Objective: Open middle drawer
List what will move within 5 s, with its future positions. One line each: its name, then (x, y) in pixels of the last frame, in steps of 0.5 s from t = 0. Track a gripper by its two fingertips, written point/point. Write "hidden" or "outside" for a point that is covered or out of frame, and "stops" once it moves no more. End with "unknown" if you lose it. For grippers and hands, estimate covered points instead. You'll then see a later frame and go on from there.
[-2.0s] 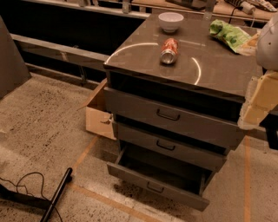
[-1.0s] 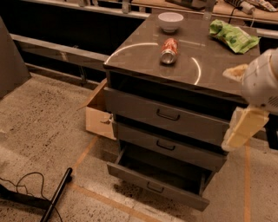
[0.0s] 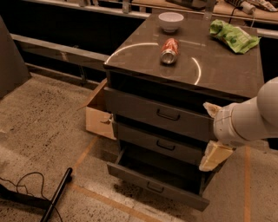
robot gripper: (204, 104)/(202, 169) (198, 117)/(197, 177) (198, 122)/(199, 179) (200, 130)/(200, 184) (203, 138)/(201, 190) (202, 144)/(200, 194) (195, 147)/(194, 194) (195, 146)/(192, 191) (196, 144)/(193, 188) (197, 144)/(193, 185) (197, 144)/(192, 184)

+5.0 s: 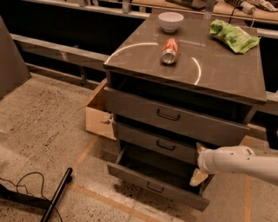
robot gripper: (197, 144)/(192, 184) (199, 142)/(193, 182) (201, 142)/(194, 179) (199, 144)/(192, 176) (199, 147)/(192, 169) (197, 151)/(192, 177) (197, 150)/(193, 185) (200, 145)/(194, 189) (199, 146)/(194, 191) (197, 147)/(192, 191) (196, 146)/(191, 188)

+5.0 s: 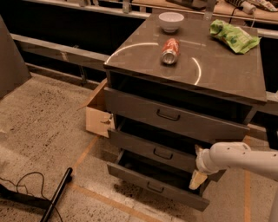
gray drawer with black handle: (165, 149) (165, 149) (164, 150) (164, 151) (162, 154) stops
robot gripper: (196, 146)/(191, 188) (196, 151)/(191, 178) (195, 154)/(192, 171) (195, 155)/(192, 171) (195, 155)/(193, 184) (195, 154)/(194, 191) (197, 152)/(195, 188) (196, 158)/(195, 177) (195, 160)/(194, 170) (194, 163)/(193, 167) (195, 169)/(194, 172)

